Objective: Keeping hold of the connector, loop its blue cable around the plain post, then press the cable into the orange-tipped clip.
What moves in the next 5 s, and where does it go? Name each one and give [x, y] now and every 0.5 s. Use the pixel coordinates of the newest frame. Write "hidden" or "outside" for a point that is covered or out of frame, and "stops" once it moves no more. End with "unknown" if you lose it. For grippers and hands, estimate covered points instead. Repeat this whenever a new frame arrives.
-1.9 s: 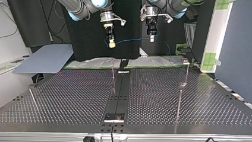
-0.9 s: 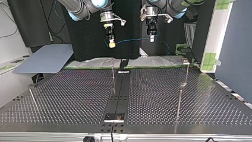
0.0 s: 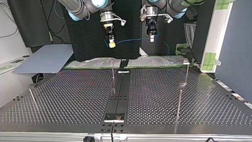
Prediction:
blue cable with connector: [145, 40] [145, 40] [145, 40] [146, 39] [147, 39] [148, 38] [147, 41] [147, 46] [148, 54] [149, 65] [151, 73]
robot's left gripper: [152, 41] [152, 41] [152, 41] [152, 41] [152, 41] [155, 40] [154, 42] [157, 47] [157, 59] [167, 69] [185, 80]
robot's right gripper: [113, 45] [113, 45] [113, 45] [117, 43] [117, 39] [117, 39] [114, 39] [109, 48] [112, 59] [108, 71] [98, 80]

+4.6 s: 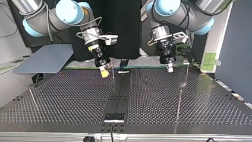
blue cable with connector: [150, 67] [152, 75] [156, 86] [160, 93] [165, 99] [169, 103] [165, 99] [161, 96] [160, 93] [161, 91] [161, 90]
robot's left gripper: [171, 71] [190, 83] [197, 98] [206, 112] [223, 125] [216, 118] [199, 110] [191, 107] [183, 99] stops
robot's right gripper: [107, 73] [96, 82] [103, 88] [106, 93] [106, 93] [103, 93] [105, 90] [109, 85] [119, 74] [121, 65] [123, 59]

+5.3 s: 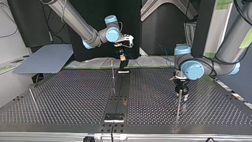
blue cable with connector: [161, 89] [160, 88] [158, 87] [155, 86] [153, 85] [152, 84] [152, 82] [151, 80] stops
robot's right gripper: [123, 57] [121, 54] [118, 51] [112, 42] [106, 41] [104, 36] [103, 41] [100, 45] [95, 52] [97, 50] [97, 48]

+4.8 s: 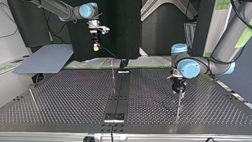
robot's left gripper: [179, 96] [180, 92] [181, 89] [185, 88] [190, 91] [188, 90] [189, 87] [189, 86] [187, 83] [191, 82] [206, 91]

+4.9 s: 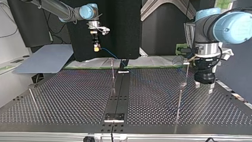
robot's left gripper: [204, 89] [203, 95] [185, 95] [190, 92] [186, 84] [188, 84] [189, 84] [184, 84] [164, 84] [153, 84] [157, 85]

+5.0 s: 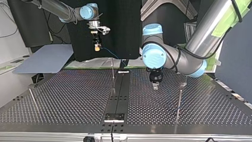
robot's left gripper: [157, 85] [158, 85] [161, 86] [164, 87] [164, 88] [171, 95] [166, 95] [166, 93] [161, 87] [161, 83] [159, 84]

